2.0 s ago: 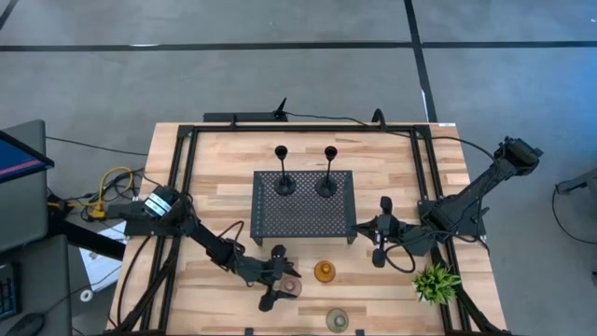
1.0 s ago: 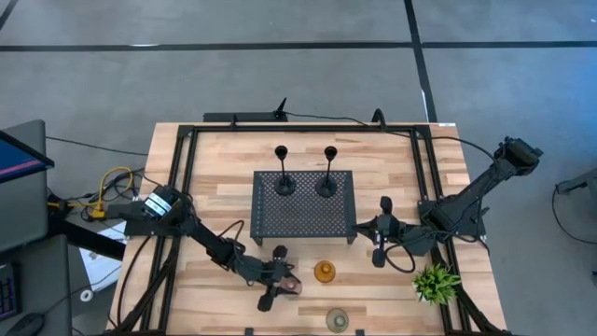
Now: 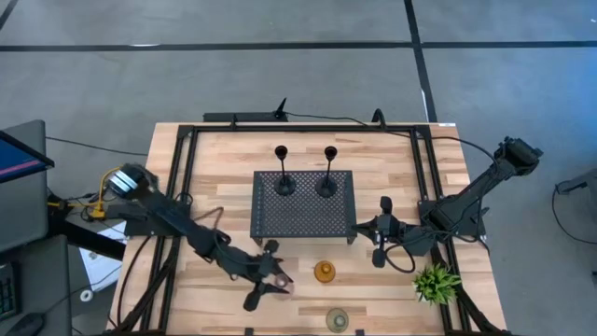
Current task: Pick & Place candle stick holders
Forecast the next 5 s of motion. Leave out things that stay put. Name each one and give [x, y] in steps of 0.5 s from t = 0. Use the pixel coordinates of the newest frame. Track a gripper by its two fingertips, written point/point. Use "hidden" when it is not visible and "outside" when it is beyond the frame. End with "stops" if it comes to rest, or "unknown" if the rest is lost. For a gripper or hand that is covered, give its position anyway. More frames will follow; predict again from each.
pink glass candle holder: [282, 284] [272, 243] [278, 217] [273, 208] stops
robot's left gripper: [292, 282]/[289, 291] [283, 236]/[281, 247] [287, 207]/[288, 217] [280, 198]/[282, 208] [277, 196]/[281, 206] [277, 193]/[282, 210] [272, 193]/[276, 215] [262, 197]/[263, 218] [262, 230]/[261, 234] [258, 256]/[258, 256] [245, 280]/[245, 280]
robot's right gripper: [352, 228]/[352, 228] [352, 228]/[352, 228] [352, 228]/[352, 228] [352, 229]/[352, 229] [352, 229]/[352, 229] [352, 229]/[352, 229] [352, 229]/[352, 229] [351, 231]/[351, 231] [351, 233]/[351, 233] [352, 250]/[352, 250] [345, 263]/[345, 263]

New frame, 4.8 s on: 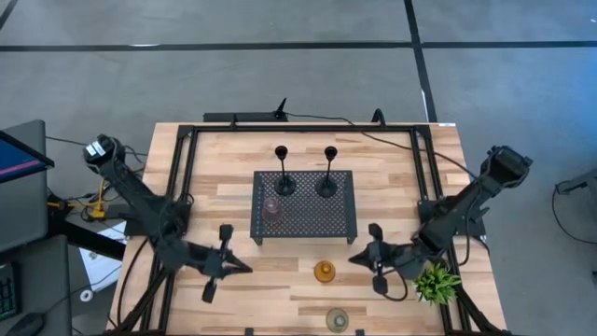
robot's left gripper: [251, 270]/[251, 270] [241, 285]/[241, 285] stops
robot's right gripper: [348, 261]/[348, 261] [342, 270]/[342, 270] [334, 275]/[335, 263] [329, 285]/[330, 264] [332, 292]/[333, 275] [333, 263]/[333, 262] [333, 252]/[334, 252] [334, 242]/[334, 242] [337, 243]/[337, 243] [339, 283]/[339, 283] [325, 286]/[325, 286]

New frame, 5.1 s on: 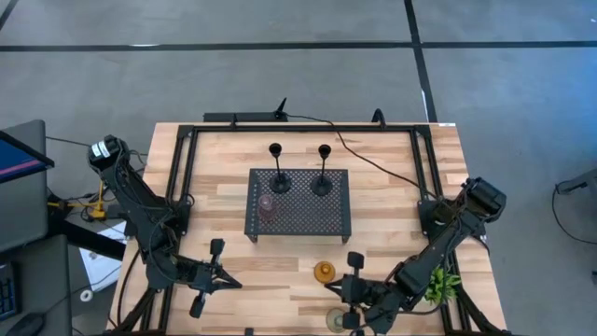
pink glass candle holder: [267, 207] [267, 207] [267, 207] [267, 207] [267, 207] [267, 207] [267, 207] [267, 207] [267, 207] [267, 207] [268, 195]
amber glass candle holder: [325, 272] [325, 272] [325, 272] [325, 272] [325, 272] [324, 272] [321, 272] [317, 271] [307, 263] [298, 249] [292, 222]
robot's right gripper: [325, 286]/[325, 286] [322, 274]/[322, 274] [326, 272]/[326, 272] [327, 278]/[327, 271] [327, 278]/[327, 268] [326, 276]/[325, 268] [326, 274]/[326, 269] [324, 274]/[324, 273] [316, 278]/[316, 278] [303, 243]/[303, 243] [298, 219]/[298, 219]

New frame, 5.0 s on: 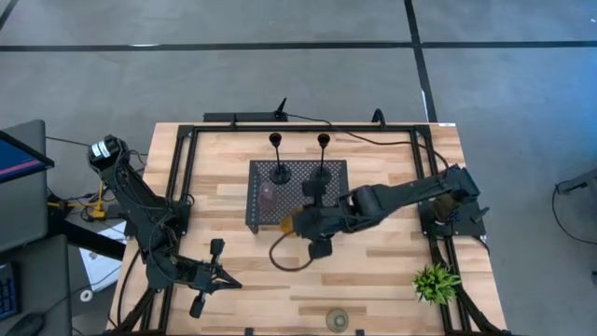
amber glass candle holder: [292, 222] [295, 207] [299, 200] stops
robot's right gripper: [298, 219]/[298, 219] [301, 203]/[301, 203] [301, 196]/[301, 196] [300, 196]/[300, 194] [301, 201]/[301, 192] [305, 219]/[305, 205] [333, 276]/[333, 271] [352, 291]/[352, 291] [356, 317]/[356, 317] [360, 320]/[360, 320] [359, 321]/[359, 321]

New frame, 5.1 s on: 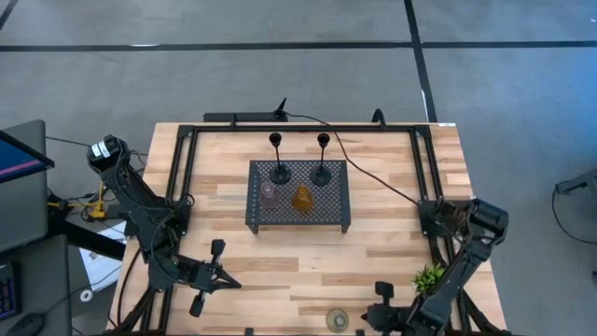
pale green glass candle holder: [337, 320] [337, 320] [337, 320] [337, 320] [333, 314] [323, 298] [318, 286] [317, 278] stops
robot's right gripper: [362, 318]/[362, 318] [359, 313]/[359, 313] [355, 314]/[355, 314] [349, 331]/[349, 331] outside [322, 308]/[322, 308] [314, 288]/[314, 288] [321, 290]/[321, 290] [341, 285]/[341, 285] [333, 289]/[333, 289] [329, 287]/[329, 282]

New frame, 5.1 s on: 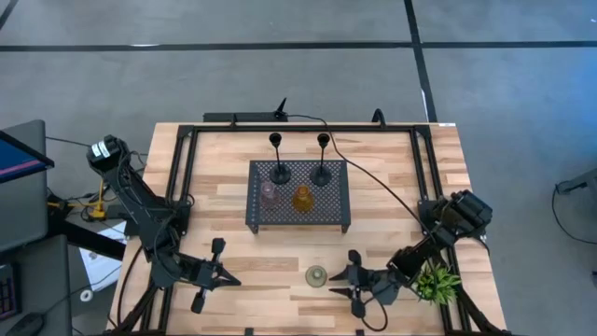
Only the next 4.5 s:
pale green glass candle holder: [316, 276] [316, 276] [313, 273] [313, 273] [313, 273] [312, 273] [311, 274] [312, 267] [319, 249] [328, 217]
robot's right gripper: [329, 289]/[329, 280] [322, 281]/[324, 262] [316, 281]/[317, 260] [308, 281]/[309, 259] [308, 278]/[309, 260] [308, 274]/[309, 264] [307, 274]/[307, 266] [302, 276]/[302, 268] [315, 251]/[316, 242] [323, 215]/[326, 208]

